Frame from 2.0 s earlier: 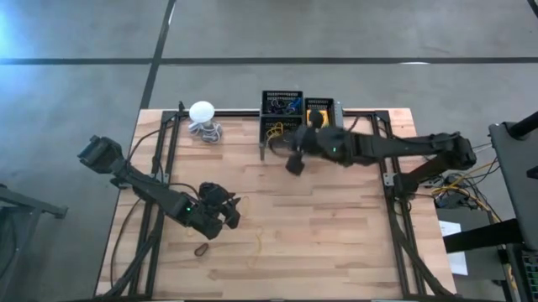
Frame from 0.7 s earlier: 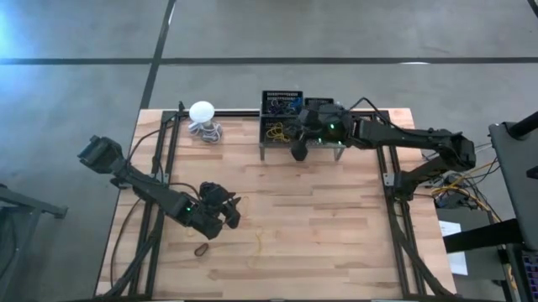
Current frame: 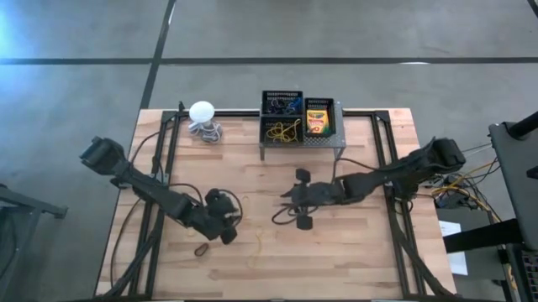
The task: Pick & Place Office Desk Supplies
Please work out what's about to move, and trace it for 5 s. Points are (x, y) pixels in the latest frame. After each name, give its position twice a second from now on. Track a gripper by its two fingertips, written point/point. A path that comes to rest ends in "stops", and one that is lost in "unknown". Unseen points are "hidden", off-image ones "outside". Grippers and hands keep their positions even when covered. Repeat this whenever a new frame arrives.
yellow rubber band: (242, 209) (242, 209) (242, 209) (243, 209) hidden (290, 129) (285, 130) (282, 131) stops
robot's left gripper: (239, 210)/(241, 217) (242, 212)/(244, 220) (243, 214)/(244, 215) (254, 222)/(254, 222) (289, 177)/(289, 177) (289, 123)/(289, 123) (282, 126)/(282, 132) (283, 136)/(283, 144) (271, 215)/(270, 223) (198, 265)/(199, 272) (191, 255)/(194, 261)
robot's right gripper: (281, 204)/(281, 198) (296, 193)/(296, 189) (318, 199)/(317, 195) (330, 208)/(329, 204) (331, 201)/(331, 197) (329, 197)/(329, 193) (329, 196)/(329, 192) (326, 193)/(327, 189) (327, 193)/(327, 190) (327, 191)/(327, 187) (326, 186)/(326, 183)

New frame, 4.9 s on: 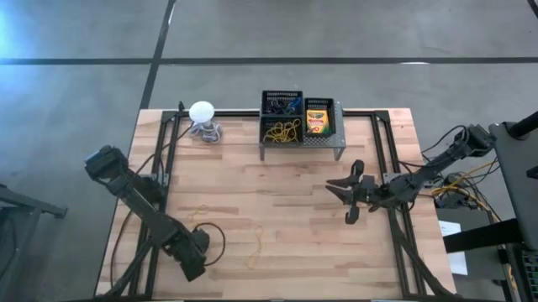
robot's left gripper: (188, 259)/(190, 265) (195, 252)/(198, 258) (204, 246)/(208, 252) (221, 225)/(225, 234) (245, 231)/(245, 231) (290, 165)/(290, 165) (277, 116)/(278, 118) (270, 115)/(273, 121) (278, 152)/(281, 159) (268, 190)/(270, 197) (228, 208)/(231, 213)
robot's right gripper: (326, 186)/(326, 183) (326, 186)/(326, 183) (325, 186)/(326, 183) (325, 186)/(326, 183) (325, 187)/(326, 183) (325, 186)/(326, 183) (325, 186)/(326, 182) (325, 186)/(326, 182) (325, 186)/(326, 182) (318, 192)/(319, 189) (302, 205)/(303, 202)

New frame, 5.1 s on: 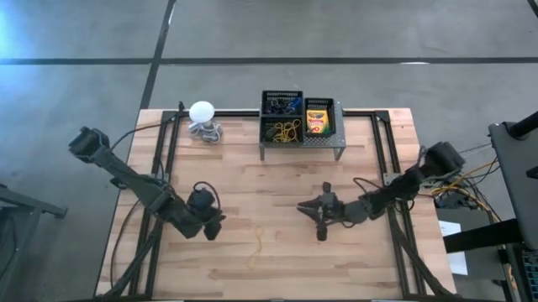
yellow rubber band: hidden hidden hidden hidden hidden (255, 188) (276, 154) (293, 127) (289, 129) (285, 131) (283, 133)
robot's left gripper: (223, 212)/(226, 217) (206, 207)/(210, 210) (198, 208)/(202, 212) (199, 207)/(202, 211) (221, 211)/(221, 211) (255, 180)/(255, 180) (296, 129)/(296, 129) (290, 106)/(290, 106) (283, 120)/(283, 120) (277, 121)/(281, 128) (265, 164)/(268, 172)
robot's right gripper: (298, 208)/(298, 205) (276, 220)/(276, 217) (275, 220)/(275, 217) (275, 217)/(275, 214) (281, 212)/(281, 208) (308, 196)/(308, 192) (315, 192)/(316, 189) (316, 188)/(316, 185) (316, 188)/(316, 184) (316, 187)/(316, 184) (301, 203)/(301, 199)

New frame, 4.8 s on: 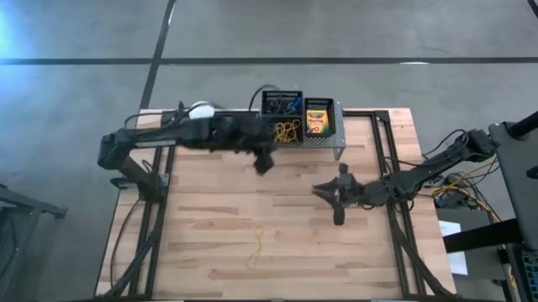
yellow rubber band: (256, 247) (256, 247) (256, 247) (256, 247) (256, 247) hidden (284, 147) (280, 135) stops
robot's left gripper: (273, 138)/(277, 146) (245, 192)/(249, 199) (224, 181)/(228, 186) (226, 184)/(230, 189) (226, 185)/(230, 189) (226, 185)/(230, 189) (230, 184)/(234, 189) (230, 183)/(234, 188) (231, 184)/(235, 189) (232, 180)/(236, 185) (268, 161)/(271, 167)
robot's right gripper: (313, 191)/(313, 188) (279, 225)/(276, 220) (264, 236)/(257, 231) (263, 241)/(257, 239) (270, 229)/(270, 229) (300, 208)/(300, 208) (289, 133)/(289, 133) (285, 126)/(285, 124) (308, 151)/(309, 145) (339, 186)/(339, 185) (344, 187)/(344, 186)

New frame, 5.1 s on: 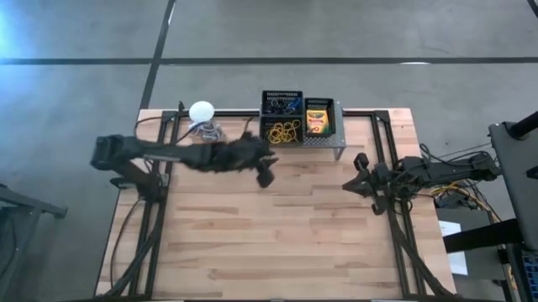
robot's left gripper: (274, 155)/(277, 161) (276, 136)/(280, 141) (276, 144)/(279, 149) (276, 137)/(276, 138) (276, 137)/(276, 137) (276, 144)/(276, 144) (274, 138)/(274, 138) (274, 136)/(274, 136) (277, 147)/(277, 147) (268, 144)/(268, 144) (273, 148)/(273, 148)

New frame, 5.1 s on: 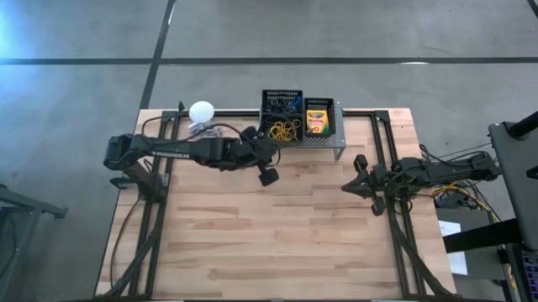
robot's left gripper: (274, 151)/(274, 151) (278, 163)/(278, 163) (273, 165)/(273, 165) (233, 160)/(233, 160) (220, 168)/(221, 169) (214, 172)/(214, 173) (212, 183)/(212, 184) stops
robot's right gripper: (341, 189)/(341, 189) (350, 188)/(349, 188) (343, 190)/(343, 190) (343, 190)/(342, 189) (343, 190)/(342, 189) (342, 190)/(342, 189) (342, 190)/(342, 189) (342, 190)/(342, 189) (342, 190)/(342, 189) (341, 182)/(341, 181) (340, 177)/(340, 177)

